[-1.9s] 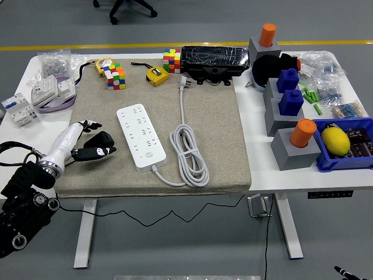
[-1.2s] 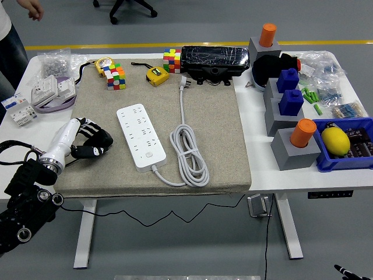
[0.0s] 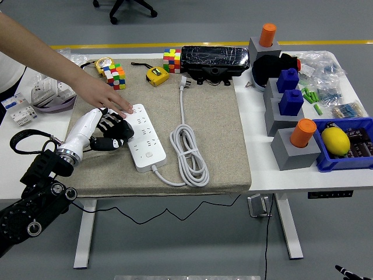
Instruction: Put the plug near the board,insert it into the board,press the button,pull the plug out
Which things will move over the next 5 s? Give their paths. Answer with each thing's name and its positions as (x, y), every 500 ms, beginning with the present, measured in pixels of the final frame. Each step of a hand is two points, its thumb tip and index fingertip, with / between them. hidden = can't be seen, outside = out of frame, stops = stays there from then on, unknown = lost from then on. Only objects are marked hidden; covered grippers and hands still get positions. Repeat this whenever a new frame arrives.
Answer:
left robot hand: (126, 141)/(126, 125) (127, 143)/(126, 126) (127, 146)/(125, 126) (133, 139)/(123, 111) (133, 144)/(121, 119) (138, 150)/(124, 127) (148, 146)/(137, 123) (154, 145)/(143, 123) (161, 142)/(151, 121) (174, 148)/(166, 125) (167, 175)/(160, 153)

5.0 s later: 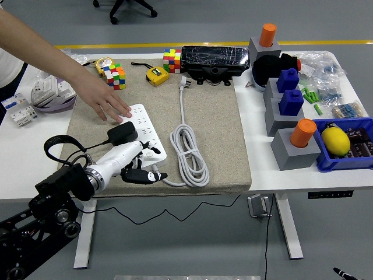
left robot hand: (167, 175)/(160, 153) (162, 178)/(154, 153) (160, 178)/(152, 155) (167, 159)/(159, 136) (166, 146)/(157, 129) (163, 156)/(155, 139) (159, 169)/(151, 150) (157, 174)/(149, 154) (157, 163)/(149, 142) (148, 140)/(137, 121) (133, 136)/(120, 117)

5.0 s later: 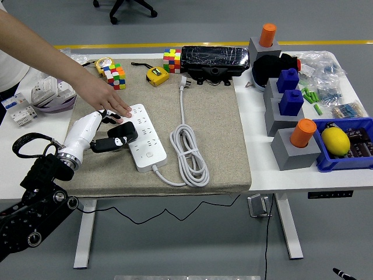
black power adapter plug: (122, 134) (122, 134) (124, 131) (109, 134) (103, 142) (103, 146) stops
left robot hand: (133, 136)/(120, 117) (137, 142)/(127, 124) (135, 139)/(128, 121) (121, 141)/(113, 123) (117, 148)/(105, 125) (120, 137)/(100, 108) (119, 116)/(96, 85) (117, 109)/(94, 79) (118, 115)/(97, 89) (121, 115)/(102, 90) (122, 114)/(103, 90)
right robot hand: (337, 279)/(333, 269) (338, 279)/(333, 268) (338, 279)/(333, 268) (338, 279)/(333, 268) (338, 279)/(333, 268) (338, 279)/(333, 267) (336, 279)/(331, 264) (333, 279)/(329, 264) (339, 279)/(335, 265) (342, 279)/(338, 266) (343, 279)/(339, 265)
human hand: (104, 118)/(122, 122) (104, 118)/(121, 121) (104, 117)/(121, 120) (31, 74)/(34, 82) (9, 39)/(12, 46) outside outside outside outside outside outside

